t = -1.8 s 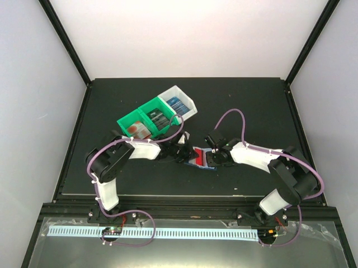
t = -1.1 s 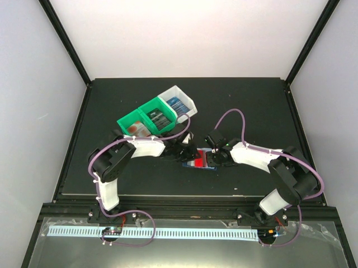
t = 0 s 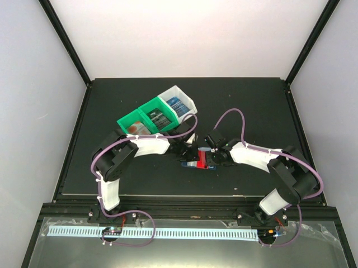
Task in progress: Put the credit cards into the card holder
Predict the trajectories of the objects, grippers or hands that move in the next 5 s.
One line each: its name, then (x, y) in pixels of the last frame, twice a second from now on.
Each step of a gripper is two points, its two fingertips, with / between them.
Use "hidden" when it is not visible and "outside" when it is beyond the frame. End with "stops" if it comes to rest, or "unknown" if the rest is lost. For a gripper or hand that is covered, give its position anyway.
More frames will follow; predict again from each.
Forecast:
robot's left gripper: (198, 160)/(199, 160) (199, 158)/(200, 158) (201, 157)/(201, 157) (200, 158)/(201, 157) (199, 158)/(201, 158) (198, 158)/(201, 157) (199, 157)/(203, 156) (200, 155)/(206, 155) (198, 155)/(205, 155) (199, 152)/(206, 152) (200, 153)/(206, 153)
robot's right gripper: (209, 161)/(214, 160) (212, 162)/(217, 161) (207, 164)/(216, 162) (207, 166)/(220, 162) (205, 166)/(218, 162) (204, 168)/(216, 163) (207, 166)/(216, 163) (207, 165)/(217, 163) (209, 157)/(220, 156) stops

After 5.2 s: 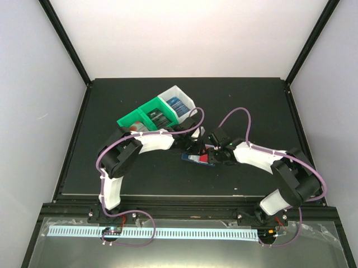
red credit card: (205, 154) (205, 154) (205, 154) (205, 154) (204, 153) (203, 153) (202, 152) stops
robot's left gripper: (201, 153)/(207, 153) (199, 148)/(206, 149) (193, 152)/(197, 152) (189, 154)/(193, 155) stops
robot's right gripper: (209, 158)/(218, 157) (212, 152)/(223, 152) (201, 152)/(207, 152) (204, 153)/(214, 154) (204, 154)/(213, 155) (202, 154)/(211, 154) (202, 150)/(211, 154) (198, 150)/(205, 154) (197, 149)/(204, 152) (200, 152)/(205, 156) (201, 152)/(206, 156)

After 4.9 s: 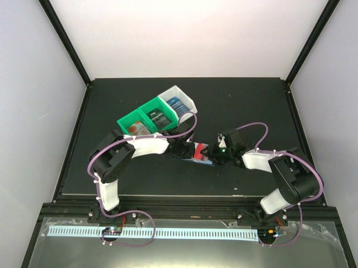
blue card holder: (199, 154) (200, 153) (201, 153) (202, 153) (202, 152) (203, 152) (203, 152) (204, 152) (206, 153) (209, 154) (210, 154)
robot's right gripper: (201, 152)/(206, 156) (201, 148)/(205, 151) (197, 145)/(202, 148) (197, 149)/(202, 153) (196, 150)/(201, 153) (194, 146)/(199, 149) (195, 147)/(201, 149) (196, 148)/(202, 151) (197, 149)/(203, 152) (204, 151)/(209, 152) (211, 150)/(213, 150)

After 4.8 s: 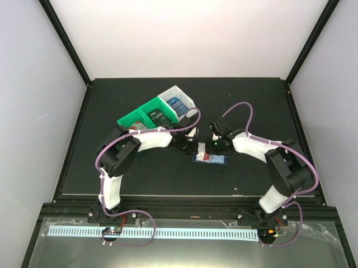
blue card holder: (210, 154) (210, 154) (210, 154) (210, 154) (209, 154) (202, 155) stops
red credit card: (206, 152) (210, 152) (208, 152) (204, 152) (201, 152) (195, 153) stops
robot's left gripper: (196, 154)/(197, 154) (195, 154)/(197, 154) (196, 154)/(198, 154) (196, 154)/(198, 154) (193, 154)/(196, 154) (186, 155)/(189, 155) (182, 157)/(185, 156) (182, 156)/(184, 156) (183, 152)/(186, 151) (189, 157)/(192, 157) (189, 157)/(191, 157)
robot's right gripper: (207, 150)/(210, 150) (211, 149)/(215, 149) (207, 151)/(213, 151) (202, 150)/(208, 150) (198, 149)/(204, 149) (192, 150)/(198, 150) (188, 152)/(194, 152) (186, 153)/(192, 154) (198, 144)/(205, 145) (203, 151)/(210, 152) (196, 153)/(202, 154)

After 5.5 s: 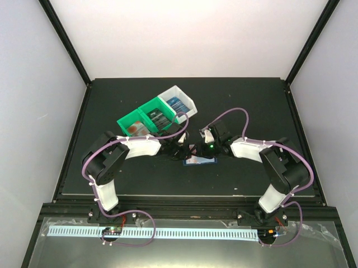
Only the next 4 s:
robot's left gripper: (188, 157)/(191, 157) (188, 157)/(190, 157) (188, 157)/(190, 157) (188, 157)/(190, 157) (188, 157)/(190, 157) (188, 156)/(190, 156) (182, 149)/(187, 148) (165, 132)/(180, 135) (154, 106)/(169, 109)
robot's right gripper: (189, 153)/(195, 154) (189, 150)/(195, 151) (203, 151)/(210, 152) (204, 152)/(211, 153) (197, 150)/(203, 151) (191, 151)/(197, 152) (201, 148)/(208, 149) (208, 141)/(216, 142) (206, 136)/(214, 137)

